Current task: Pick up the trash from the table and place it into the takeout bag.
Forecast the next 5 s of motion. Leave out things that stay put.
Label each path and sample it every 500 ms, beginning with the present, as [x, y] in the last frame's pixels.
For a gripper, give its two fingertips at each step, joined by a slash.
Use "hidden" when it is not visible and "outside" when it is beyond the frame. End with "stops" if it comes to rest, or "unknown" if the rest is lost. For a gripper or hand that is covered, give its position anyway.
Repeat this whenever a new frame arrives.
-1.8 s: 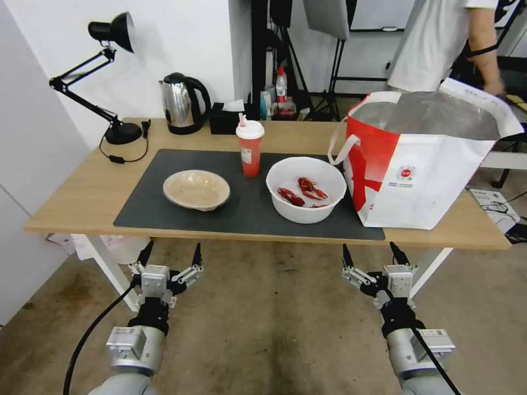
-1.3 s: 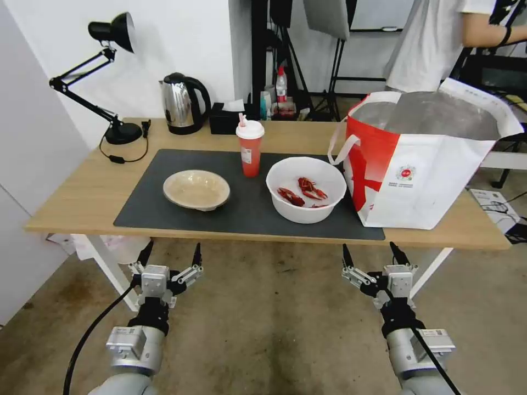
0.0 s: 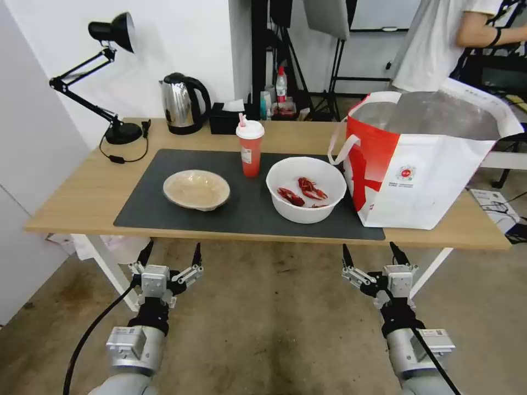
robot's left gripper: [154, 243]/[198, 245] [153, 240]/[198, 242] [146, 218]/[193, 219] [139, 213]/[188, 212] [141, 215]/[190, 216] [147, 215]/[196, 219] [155, 215]/[203, 220] [159, 218]/[207, 224] [163, 220]/[210, 226] stops
robot's right gripper: [389, 243]/[344, 245] [390, 241]/[345, 243] [403, 229]/[356, 230] [414, 226]/[366, 228] [414, 225]/[365, 228] [409, 221]/[360, 226] [375, 195]/[329, 208] [339, 168]/[297, 184] [320, 155]/[284, 171] [301, 165]/[268, 181] [290, 171]/[260, 188]

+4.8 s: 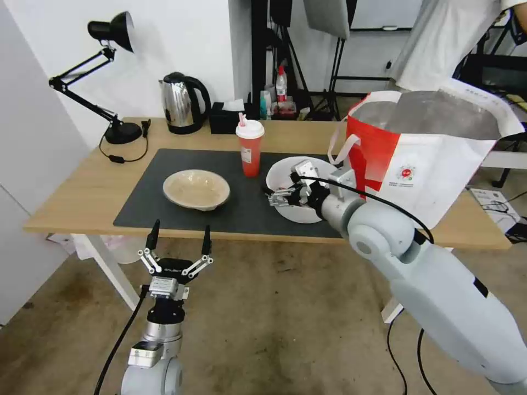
white plastic bowl with crayfish: [306, 190] [306, 190] [306, 190] [306, 190] [311, 188] [312, 186] [308, 184] [303, 177] [299, 159] [289, 133] [290, 109]
robot's right gripper: [293, 169]/[262, 186] [286, 175]/[257, 193] [285, 179]/[257, 196] [286, 182]/[263, 196] [282, 190]/[275, 195] [279, 192]/[279, 192] [276, 190]/[276, 190] [268, 180]/[268, 181] [263, 166]/[263, 166] [248, 137]/[248, 137] [247, 116]/[247, 116]

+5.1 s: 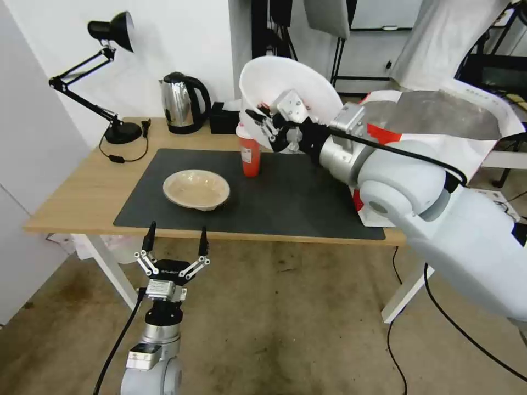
white plastic bowl with crayfish: [291, 105] [314, 84] [338, 63] [374, 59] [399, 61] [408, 70] [414, 79] [413, 86] [414, 89] [396, 107] [382, 121]
robot's right gripper: [248, 112]/[248, 112] [257, 93]/[257, 93] [289, 68]/[289, 68] [333, 50]/[333, 50] [361, 57]/[361, 57] [374, 63]/[374, 63] [378, 73]/[377, 73] [376, 81]/[375, 81] [379, 83]/[379, 84] [384, 83]/[378, 86] [413, 76]/[381, 91]

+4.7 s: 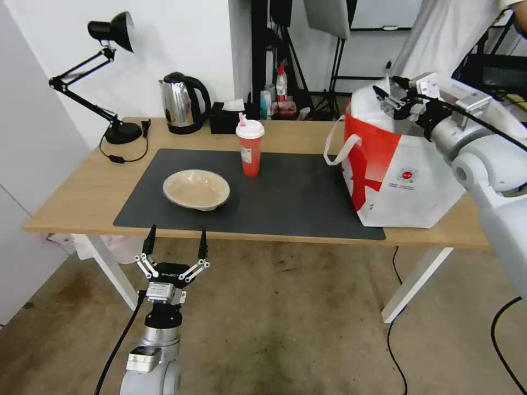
white plastic bowl with crayfish: [383, 119] [381, 123] [378, 127] stops
robot's right gripper: [392, 79]/[375, 87] [432, 70]/[389, 90] [444, 49]/[394, 74] [387, 45]/[340, 78] [340, 98]/[300, 127] [352, 135]/[307, 156] [390, 173]/[340, 183] [400, 203]/[350, 209] [405, 216]/[355, 221] [409, 217]/[358, 223] [404, 215]/[354, 221]

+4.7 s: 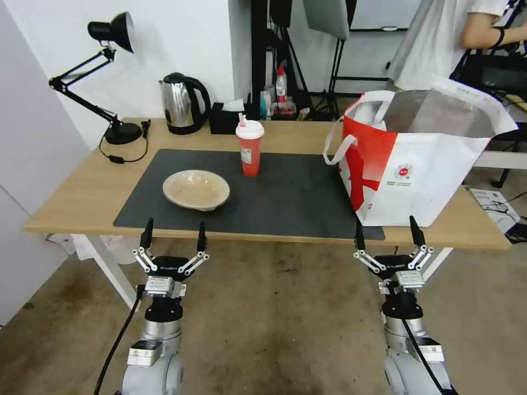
robot's right gripper: [409, 217]/[358, 222] [386, 201]/[338, 212] [330, 188]/[287, 207] [308, 184]/[272, 203] [295, 164]/[262, 180] [279, 164]/[248, 177] [278, 155]/[247, 168] [277, 150]/[247, 163] [276, 150]/[247, 163] [273, 149]/[244, 162] [270, 149]/[242, 163]

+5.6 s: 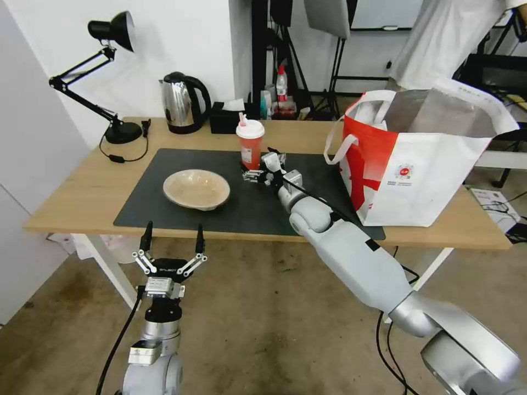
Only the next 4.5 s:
robot's right gripper: [268, 149]/[240, 162] [268, 147]/[241, 160] [268, 146]/[242, 159] [265, 143]/[238, 156] [262, 142]/[235, 155] [261, 140]/[234, 152] [261, 141]/[234, 153] [261, 140]/[236, 153] [255, 142]/[239, 149] [250, 144]/[244, 148]

